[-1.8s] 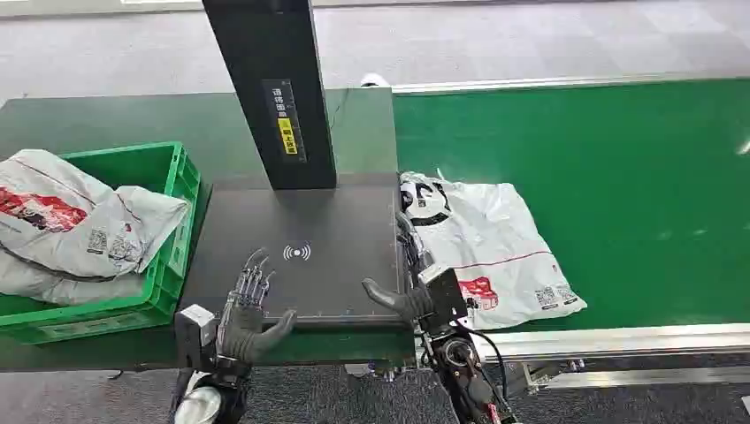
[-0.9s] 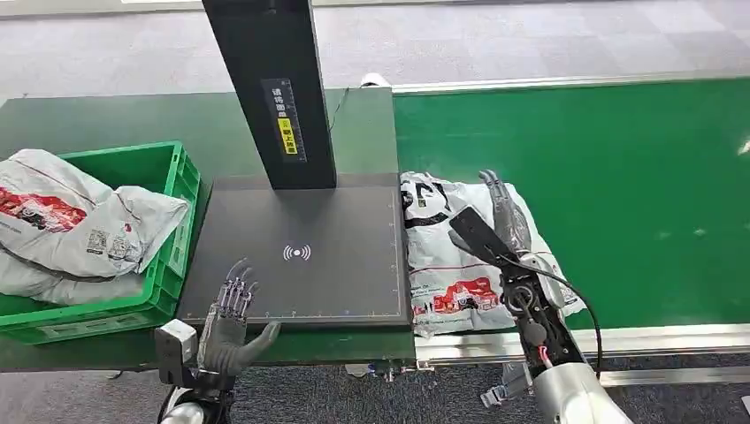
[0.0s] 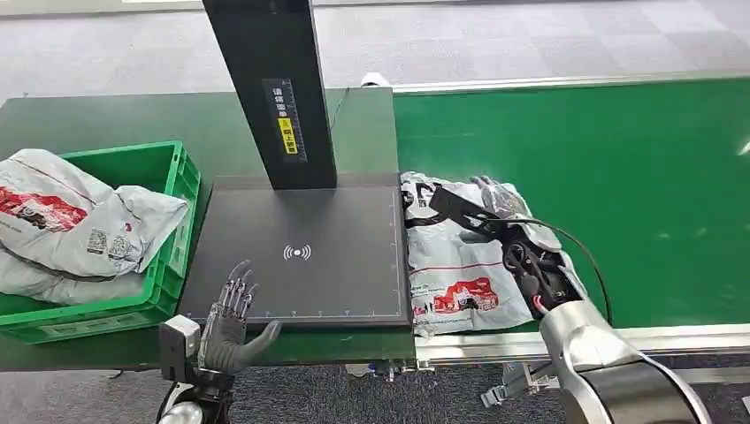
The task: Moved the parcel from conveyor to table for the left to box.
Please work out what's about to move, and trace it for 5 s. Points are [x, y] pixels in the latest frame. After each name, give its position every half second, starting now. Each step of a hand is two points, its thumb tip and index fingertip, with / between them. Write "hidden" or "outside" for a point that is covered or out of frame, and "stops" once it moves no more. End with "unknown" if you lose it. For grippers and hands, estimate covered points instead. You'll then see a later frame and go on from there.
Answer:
white plastic parcel with red and black print: [480, 254] [480, 254] [480, 254] [480, 254] [482, 261] [483, 264] [479, 228] [476, 200] [471, 174] [463, 138] [450, 130]
left robot hand: [277, 323]/[248, 261] [281, 321]/[253, 259] [284, 320]/[257, 258] [285, 320]/[258, 258] [284, 321]/[256, 260] [282, 323]/[253, 262] [276, 325]/[244, 265] [272, 326]/[239, 266] [270, 326]/[236, 265] stops
right robot hand: [461, 235]/[475, 178] [476, 255]/[491, 203] [486, 266]/[501, 217] [490, 268]/[504, 221] [495, 260]/[506, 223] [496, 245]/[506, 217] [495, 201]/[501, 171] [497, 171]/[503, 142] [504, 148]/[513, 127] [513, 116]/[525, 107] [520, 114]/[533, 104]

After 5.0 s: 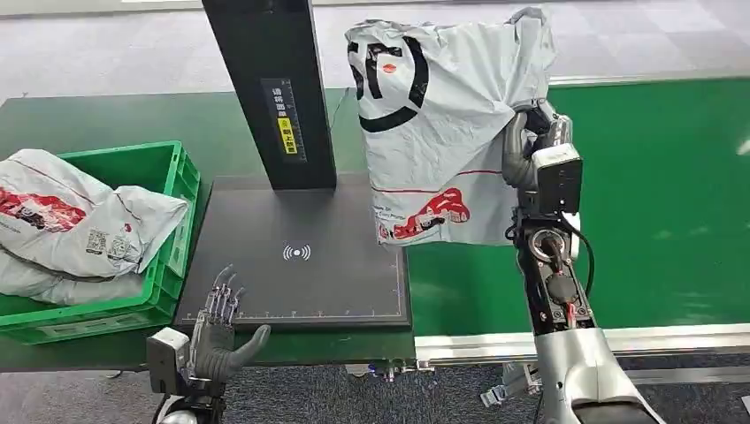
white plastic parcel with red and black print: [450, 130] [370, 218] [356, 274] [354, 263] [352, 252] [345, 265] [337, 284] [336, 295] [345, 295] [329, 281] [271, 246]
left robot hand: [266, 327]/[232, 266] [251, 321]/[207, 254] [258, 327]/[217, 255] [263, 323]/[223, 251] [267, 318]/[230, 246] [279, 317]/[243, 244] [292, 317]/[258, 242] [321, 333]/[300, 257] [353, 350]/[355, 287] [331, 322]/[332, 286] [268, 283]/[261, 257]
right robot hand: [520, 114]/[533, 104] [415, 160]/[424, 148] [379, 204]/[390, 187] [382, 197]/[391, 181] [385, 191]/[392, 175] [370, 204]/[376, 172] [350, 221]/[355, 170] [344, 220]/[357, 154] [354, 198]/[381, 127] [360, 194]/[386, 119] [365, 198]/[387, 119]

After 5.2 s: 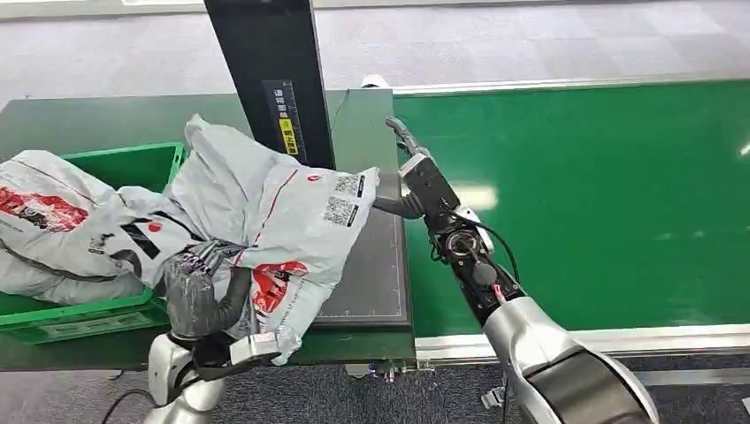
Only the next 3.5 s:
white plastic parcel with red and black print: [248, 232] [115, 190] [61, 184] [70, 190] stops
left robot hand: [243, 267]/[232, 246] [121, 215]/[100, 189] [76, 203]/[54, 180] [109, 201]/[47, 163] [123, 217]/[27, 185] [193, 273]/[117, 224] [264, 315]/[223, 239] [267, 316]/[230, 240]
right robot hand: [367, 199]/[388, 119] [362, 191]/[387, 117] [356, 191]/[381, 118] [355, 192]/[380, 119] [356, 192]/[380, 119] [345, 218]/[361, 152] [334, 246]/[340, 190] [332, 248]/[334, 194]

